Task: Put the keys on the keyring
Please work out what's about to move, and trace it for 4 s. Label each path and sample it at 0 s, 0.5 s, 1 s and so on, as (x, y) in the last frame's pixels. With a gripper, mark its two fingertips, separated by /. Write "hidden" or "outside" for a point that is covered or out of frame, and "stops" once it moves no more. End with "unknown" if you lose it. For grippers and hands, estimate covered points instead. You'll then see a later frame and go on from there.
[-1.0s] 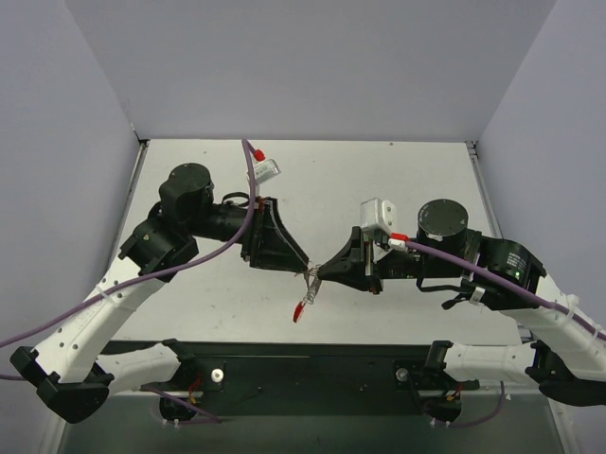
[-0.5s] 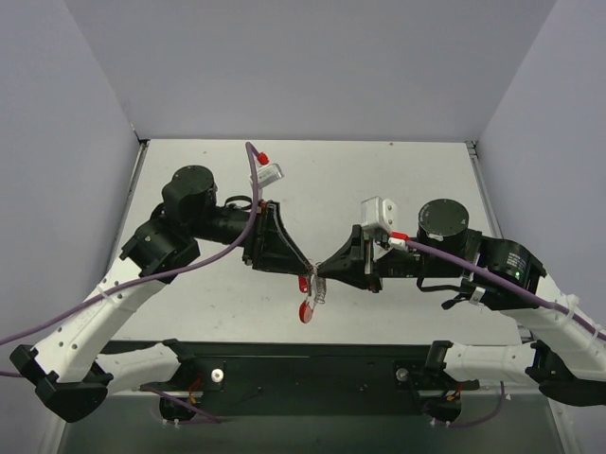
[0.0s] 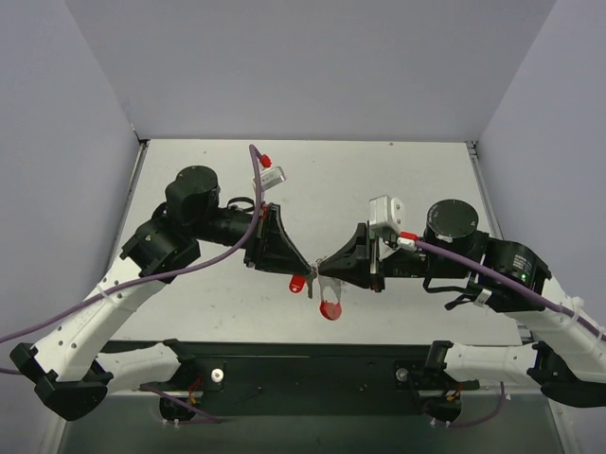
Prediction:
metal keyring with red handle: (329, 290) (324, 282) (326, 287) (345, 286) (345, 258) (293, 276) (303, 282) (287, 299) (280, 300)
key with red tag: (301, 283) (301, 279) (304, 277) (310, 267) hidden hidden (282, 276) (273, 292) (281, 275)
robot's left gripper: (310, 270)/(310, 271) (310, 266)/(310, 268) (313, 265)/(313, 266) (321, 256)/(321, 258) (322, 231)/(317, 256) (288, 219)/(301, 249) (244, 202)/(269, 230) stops
robot's right gripper: (315, 265)/(315, 265) (314, 263)/(314, 263) (314, 262)/(314, 262) (313, 246)/(313, 246) (303, 233)/(303, 233) (290, 246)/(290, 246) (288, 266)/(288, 266) (265, 298)/(265, 298) (285, 275)/(287, 273)

